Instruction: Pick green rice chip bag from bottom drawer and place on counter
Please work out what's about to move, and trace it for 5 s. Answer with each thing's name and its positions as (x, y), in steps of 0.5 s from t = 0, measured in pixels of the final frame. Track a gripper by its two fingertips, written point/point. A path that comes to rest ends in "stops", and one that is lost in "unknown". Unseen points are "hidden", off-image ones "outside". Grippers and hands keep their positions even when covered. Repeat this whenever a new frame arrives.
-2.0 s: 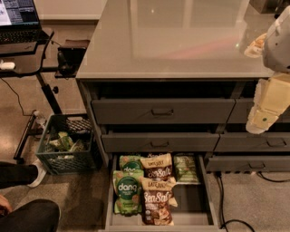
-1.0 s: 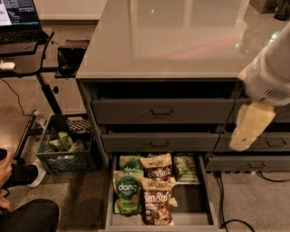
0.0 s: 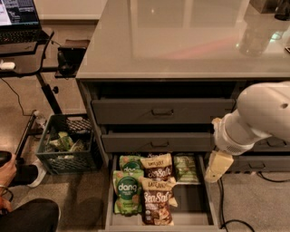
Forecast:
robot gripper: (209, 180)/(213, 121) (205, 184)/(209, 127) (193, 186)/(197, 133) (179, 190)/(182, 141) (170, 192)/(173, 146) (161, 194)/(163, 151) (156, 195)/(157, 155) (153, 196)/(152, 157) (149, 196)/(148, 159) (139, 194)/(141, 159) (135, 191)/(137, 157)

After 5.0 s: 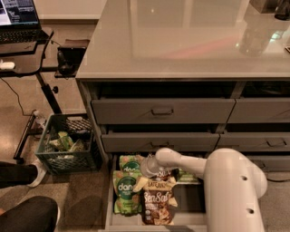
green rice chip bag: (128, 192) (128, 192) (128, 192) (128, 192) (128, 192) (128, 192) (128, 192) (128, 195) (127, 196) (127, 196) (126, 202)
robot gripper: (135, 191)/(137, 157) (133, 190)/(135, 158) (132, 188)/(135, 160) (131, 188)/(134, 162) (131, 189)/(133, 163) (129, 193)/(131, 167) (128, 193)/(130, 169) (128, 190)/(129, 172) (126, 187)/(127, 176) (126, 186)/(127, 177) (127, 191)/(128, 183)

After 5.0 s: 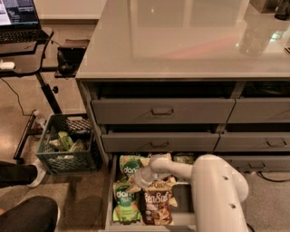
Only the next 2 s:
green rice chip bag: (126, 202) (121, 210) (117, 212) (120, 201) (126, 186)
robot gripper: (127, 191)/(128, 183) (122, 206)/(122, 199) (118, 210)/(118, 203) (122, 198)/(122, 191) (130, 184)/(130, 177)

